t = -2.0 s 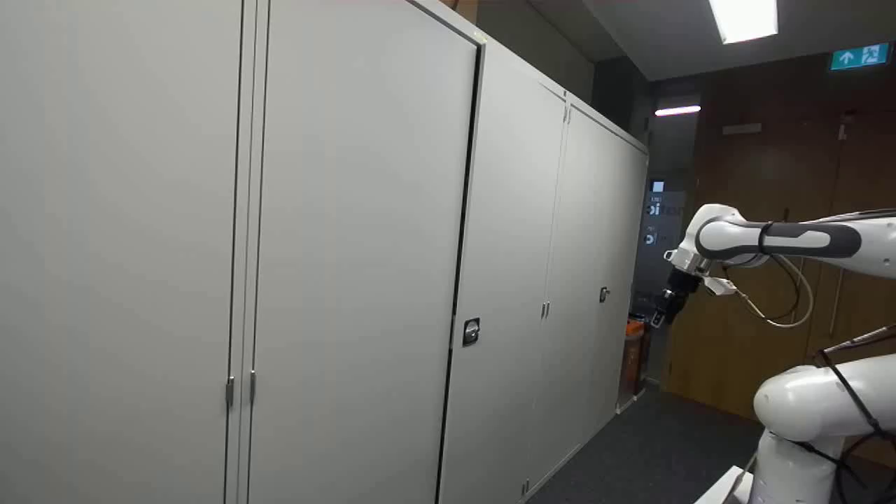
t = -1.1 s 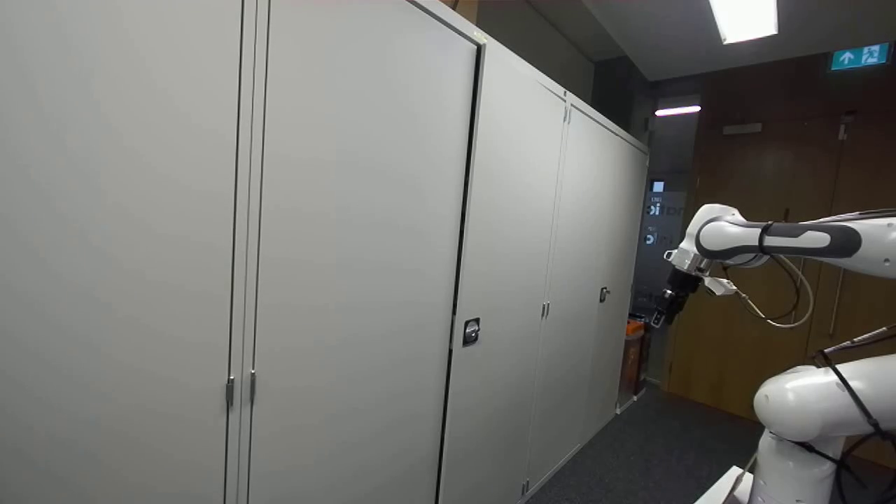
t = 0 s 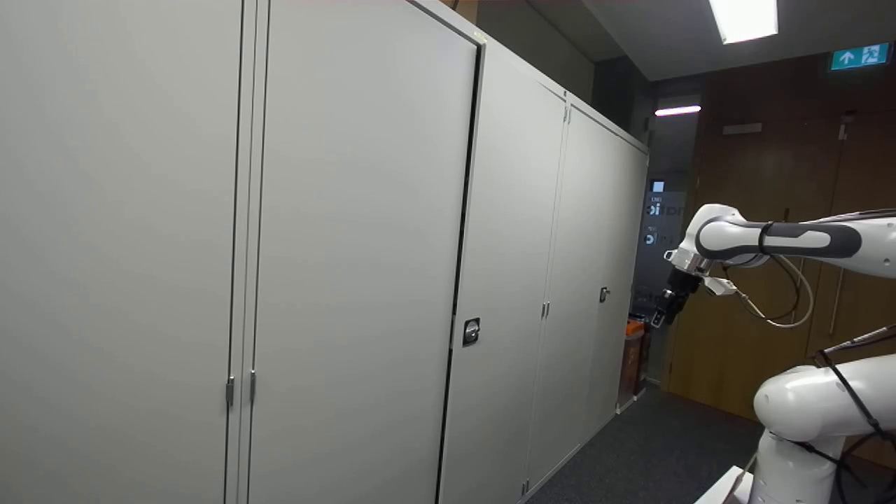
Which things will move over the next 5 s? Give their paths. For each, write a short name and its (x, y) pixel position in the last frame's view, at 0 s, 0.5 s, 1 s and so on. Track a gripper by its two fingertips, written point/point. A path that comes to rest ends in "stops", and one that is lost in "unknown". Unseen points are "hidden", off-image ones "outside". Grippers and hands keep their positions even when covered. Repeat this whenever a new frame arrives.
gripper: (666, 324)/(655, 326) (666, 324)/(655, 326) (666, 324)/(655, 326) (663, 323)/(650, 324) (652, 324)/(636, 320) (639, 324)/(619, 315) (627, 324)/(605, 311) (617, 321)/(595, 306) (609, 326)/(586, 310) (602, 333)/(578, 318) (594, 334)/(570, 320)

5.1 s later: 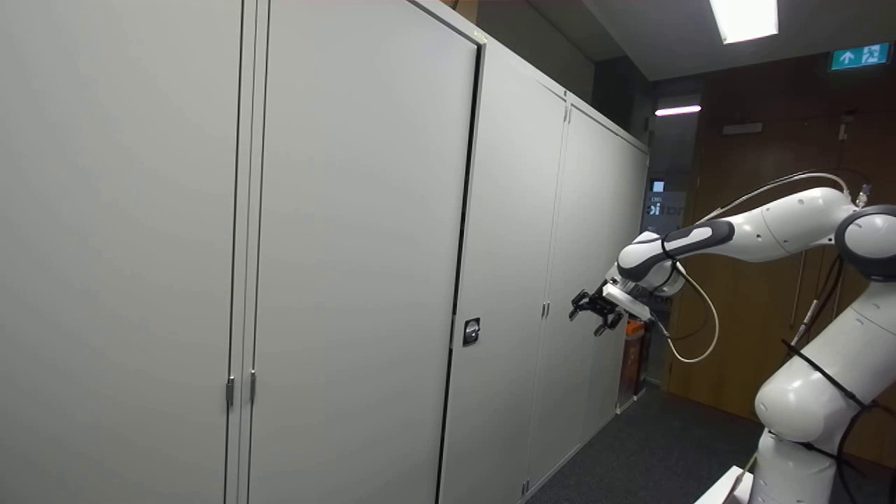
gripper: (594, 334)/(570, 320) (593, 334)/(570, 320) (585, 337)/(562, 322) (572, 337)/(550, 321) (558, 334)/(539, 314) (551, 330)/(534, 309) (549, 328)/(533, 305) (547, 328)/(532, 306) (539, 332)/(525, 310) (527, 337)/(512, 316) (518, 336)/(504, 315)

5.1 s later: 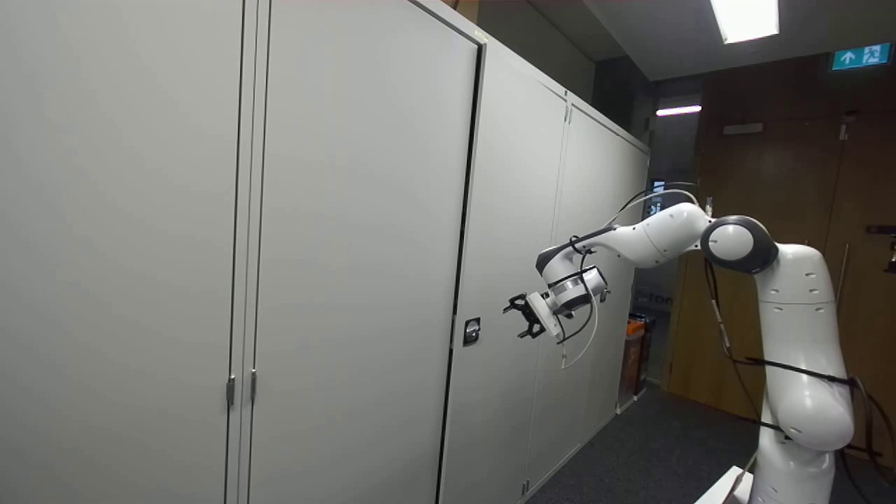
gripper: (518, 335)/(504, 314) (519, 334)/(505, 313) (519, 334)/(505, 313) (519, 335)/(505, 313) (516, 339)/(502, 318) (505, 342)/(493, 322) (499, 342)/(492, 331) stops

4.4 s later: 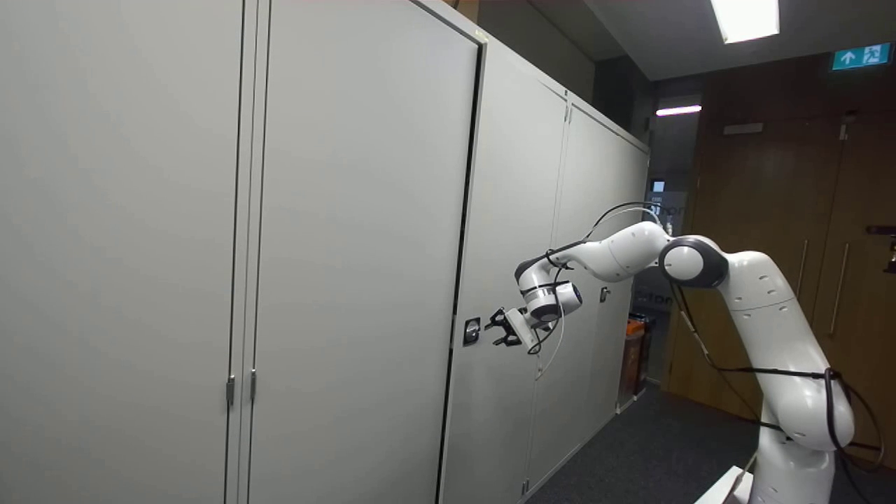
gripper: (494, 343)/(486, 330) (493, 343)/(485, 331) (492, 343)/(484, 331) (490, 341)/(482, 329) (487, 340)/(480, 327) (483, 338)/(477, 328) (480, 337)/(474, 327) (479, 336)/(474, 327) (476, 337)/(470, 327) (473, 336)/(468, 327) (471, 331)/(469, 327)

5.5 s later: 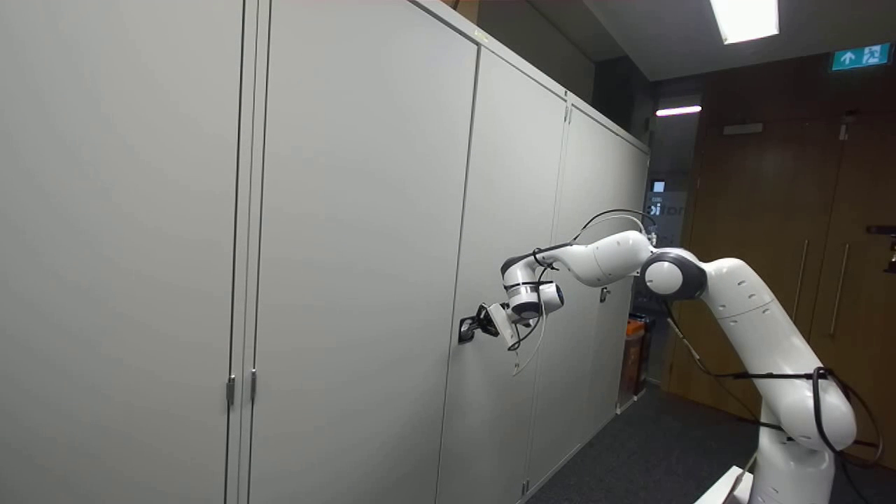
gripper: (470, 328)/(470, 328) (473, 334)/(469, 327) (480, 345)/(470, 327) (479, 344)/(469, 327) (474, 337)/(469, 326) stops

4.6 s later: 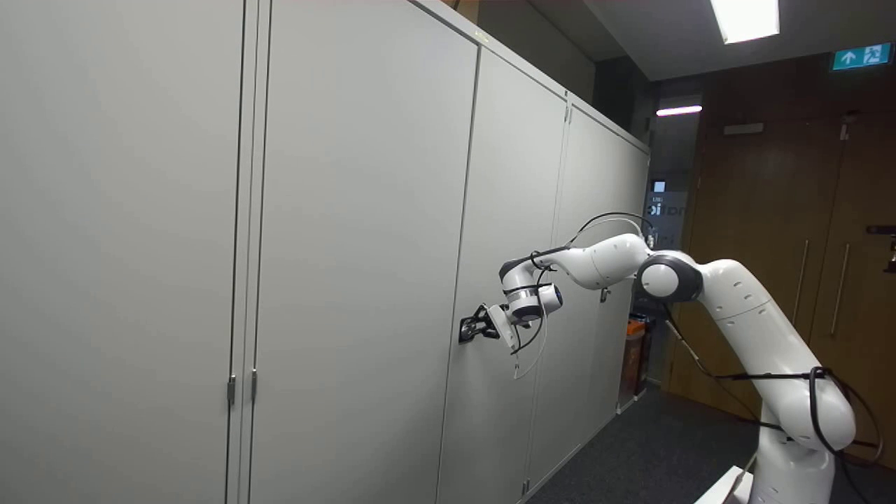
gripper: (472, 333)/(468, 326) (472, 333)/(468, 326) (472, 333)/(469, 326) (473, 333)/(469, 326) (473, 333)/(470, 327) (479, 338)/(476, 331) (487, 346)/(483, 340) (488, 341)/(484, 335) (494, 342)/(486, 328) stops

